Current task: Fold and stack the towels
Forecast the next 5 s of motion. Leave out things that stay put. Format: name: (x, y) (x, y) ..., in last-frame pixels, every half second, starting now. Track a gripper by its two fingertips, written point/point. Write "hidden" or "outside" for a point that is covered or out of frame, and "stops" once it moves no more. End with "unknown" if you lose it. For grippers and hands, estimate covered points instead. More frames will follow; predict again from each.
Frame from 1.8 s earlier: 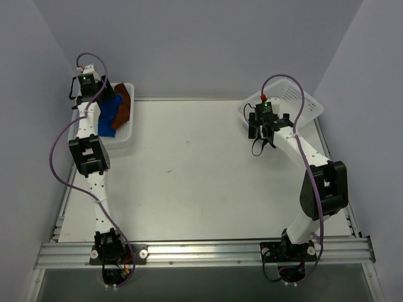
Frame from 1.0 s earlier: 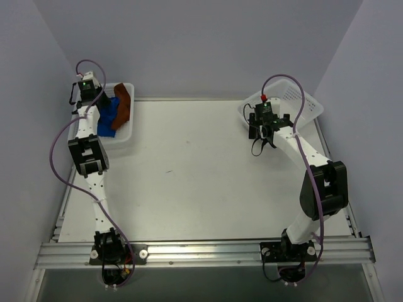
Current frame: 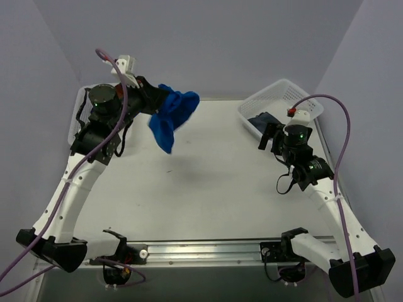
blue towel: (173, 114) (184, 146) (196, 177) (200, 184) (200, 184) (200, 184) (201, 184) (201, 182) (198, 185) (191, 194) (184, 194)
left gripper: (169, 93)/(167, 96) (165, 123)/(166, 133) (160, 154)/(165, 170) (167, 161)/(167, 174) (169, 164)/(167, 173) (170, 167)/(168, 172) (171, 170)/(169, 174) (164, 177)/(163, 180) (160, 175)/(159, 179) (150, 168)/(149, 172) (143, 158)/(142, 161)
right gripper: (261, 148)/(298, 146) (242, 168)/(274, 162) (223, 189)/(251, 179) (197, 219)/(219, 192) (190, 226)/(211, 195) (190, 225)/(210, 194) (196, 221)/(207, 204) (200, 215)/(204, 210) (200, 203)/(203, 200) (208, 195)/(210, 193) (221, 189)/(221, 186)

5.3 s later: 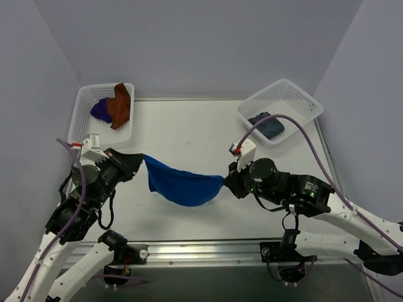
blue towel: (182, 185) (186, 186) (190, 194) (199, 174) (198, 167) (197, 172) (196, 174) (198, 177) stops
left gripper: (144, 154)/(143, 157) (139, 163)/(138, 167) (150, 158)/(149, 161) (164, 144)/(163, 147) (165, 145)/(163, 147) (162, 159)/(161, 162) (161, 170)/(159, 173) (159, 177)/(163, 187) (160, 174)/(165, 186) (163, 171)/(165, 180) (165, 171)/(165, 177)
right gripper: (224, 182)/(225, 179) (227, 186)/(228, 183) (229, 166)/(229, 163) (229, 148)/(230, 145) (228, 147)/(229, 144) (230, 163)/(231, 160) (230, 174)/(231, 170) (229, 187)/(234, 181) (229, 190)/(238, 185) (229, 188)/(243, 183) (231, 185)/(247, 182)

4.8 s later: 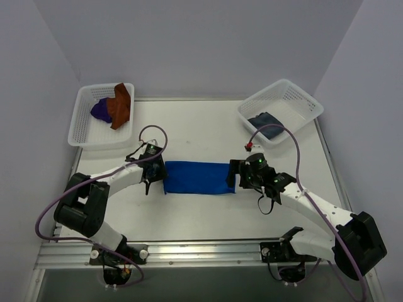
blue towel: (199, 177) (195, 178) (187, 179) (188, 179) (192, 179) (199, 178) (201, 178) stops
left gripper: (166, 170)/(166, 176) (163, 174)/(162, 178) (157, 175)/(156, 178) (162, 172)/(161, 175) (180, 170)/(178, 174) (204, 170)/(202, 173) (215, 171)/(214, 175) (222, 173)/(221, 176) (223, 163)/(220, 178) (179, 149)/(182, 173) (158, 150)/(165, 174)
right gripper: (230, 186)/(246, 182) (233, 183)/(251, 181) (221, 180)/(237, 176) (219, 178)/(225, 176) (218, 178)/(220, 176) (217, 178)/(220, 176) (218, 179)/(221, 177) (221, 179)/(224, 177) (224, 179)/(233, 178) (222, 181)/(243, 181) (197, 203)/(222, 196)

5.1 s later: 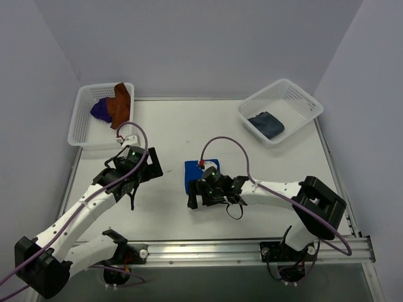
blue towel: (203, 177) (201, 170) (202, 161) (202, 160) (203, 160) (209, 158) (226, 151) (241, 136) (250, 129) (258, 126) (263, 125)
left gripper: (154, 150)/(162, 174) (152, 151)/(160, 176) (150, 151)/(159, 176) (149, 152)/(158, 177) (149, 155)/(158, 180) (148, 155)/(158, 180) (147, 153)/(156, 177) (144, 149)/(154, 173) (142, 147)/(153, 170) (142, 144)/(153, 168) (142, 143)/(153, 166)
right gripper: (192, 207)/(217, 199) (198, 185)/(220, 179) (206, 164)/(222, 160) (208, 163)/(220, 160) (210, 164)/(216, 162) (215, 159)/(218, 158) (225, 144)/(228, 142) (242, 129)/(245, 127) (252, 122)/(255, 121) (259, 121)/(262, 119) (260, 122)/(264, 121)

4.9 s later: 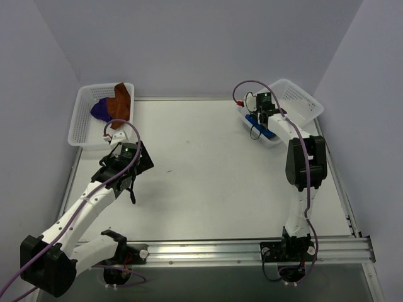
brown towel: (120, 106) (120, 106) (120, 106) (120, 106) (120, 106) (120, 106) (119, 104) (118, 99) (118, 105) (194, 173) (221, 200)
left gripper: (142, 143)/(153, 166) (143, 143)/(154, 166) (139, 135)/(150, 156) (123, 107)/(133, 124) (115, 89)/(123, 103) (120, 98)/(124, 112) (117, 103)/(119, 112) (110, 102)/(109, 105) (123, 74)/(122, 78) (156, 114)/(170, 131) (169, 143)/(181, 165)
right gripper: (260, 122)/(263, 121) (259, 119)/(271, 119) (256, 114)/(285, 113) (268, 108)/(304, 111) (260, 118)/(296, 120) (259, 123)/(293, 123) (259, 125)/(294, 125) (260, 126)/(296, 126) (265, 135)/(304, 138) (265, 148)/(305, 149) (252, 170)/(289, 169)

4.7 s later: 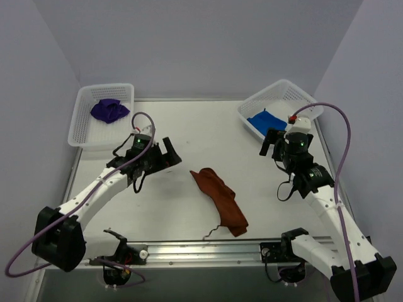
brown towel: (222, 201) (220, 200) (219, 199) (214, 188) (210, 171) (210, 170) (210, 169) (200, 174) (199, 176) (198, 178) (198, 181)
left gripper: (167, 140)/(181, 162) (170, 145)/(181, 168) (173, 151)/(181, 173) (170, 152)/(177, 174) (158, 149)/(167, 171) (165, 155)/(170, 169) (176, 164)/(175, 168) (169, 179)/(168, 182) (167, 178)/(166, 182) (165, 177)/(164, 181) (165, 169)/(164, 173)
right gripper: (263, 154)/(302, 155) (245, 180)/(279, 179) (227, 206)/(256, 202) (216, 198)/(244, 194) (210, 163)/(239, 157) (217, 169)/(245, 164) (224, 184)/(250, 180) (221, 190)/(232, 190) (224, 188)/(231, 187) (228, 186)/(231, 183) (230, 180)/(231, 177)

